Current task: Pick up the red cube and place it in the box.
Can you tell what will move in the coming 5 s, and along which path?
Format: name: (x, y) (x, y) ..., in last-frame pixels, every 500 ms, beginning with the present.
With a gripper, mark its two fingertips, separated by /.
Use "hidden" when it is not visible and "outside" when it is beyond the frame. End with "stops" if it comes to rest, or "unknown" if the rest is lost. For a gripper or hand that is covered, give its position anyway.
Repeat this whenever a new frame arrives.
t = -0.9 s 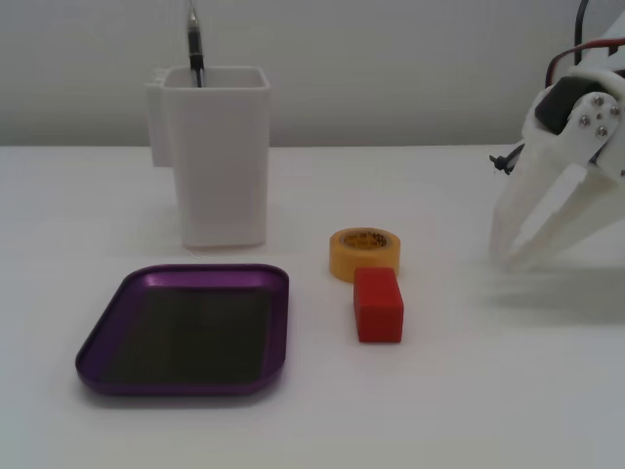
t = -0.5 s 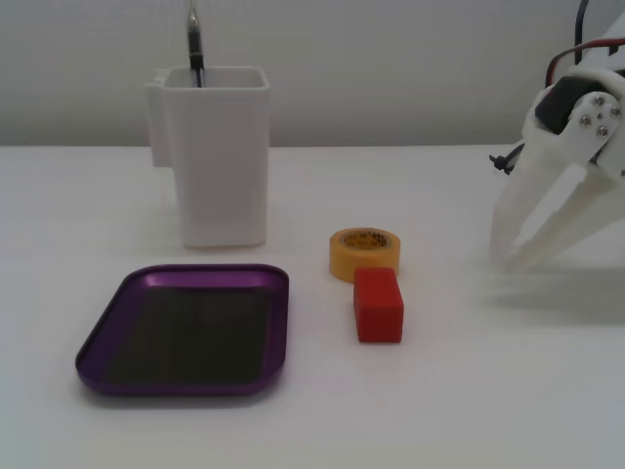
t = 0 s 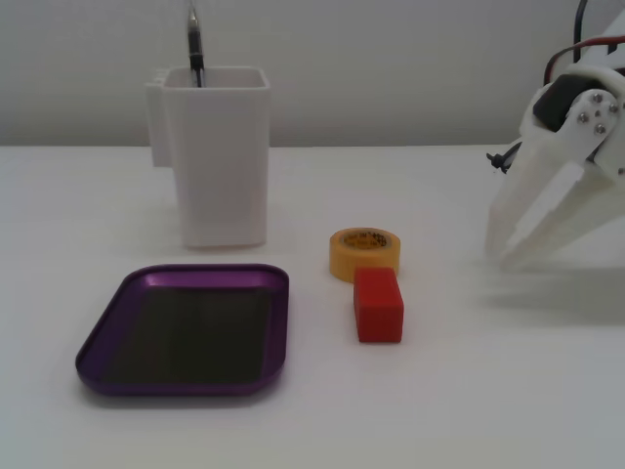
red cube: (378, 305) (378, 305) (378, 305) (378, 305) (378, 305) (379, 289) (363, 246) (270, 183) (210, 281) (189, 290) (208, 298)
white robot gripper: (491, 259)/(503, 267) (447, 182)/(470, 208) (367, 169)/(451, 197) (342, 224)/(435, 245) (318, 278)/(419, 293) (319, 297)/(409, 305) (331, 257)/(390, 263) (228, 196)/(291, 216) (169, 282)/(237, 303) (154, 290)/(214, 311) (172, 290)/(232, 309)

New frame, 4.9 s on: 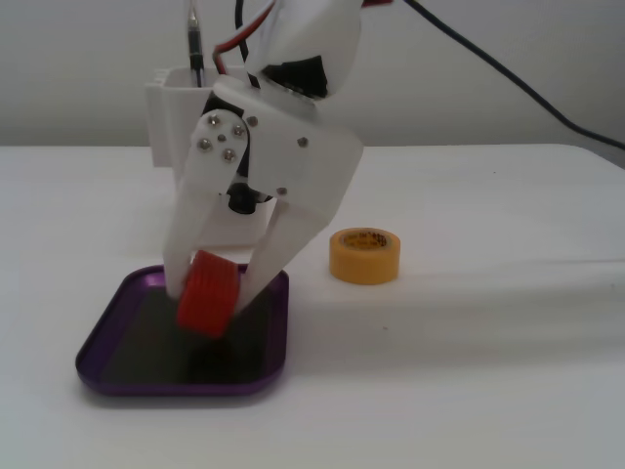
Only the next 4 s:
red cube: (208, 294) (207, 312) (207, 322) stops
white robot gripper: (174, 296)/(231, 316) (167, 264)/(233, 283) (183, 157)/(261, 192) (267, 39)/(358, 97) (364, 87)/(449, 144) (400, 154)/(467, 208) (452, 218)/(492, 253) (499, 255)/(513, 264) (503, 257)/(515, 266)

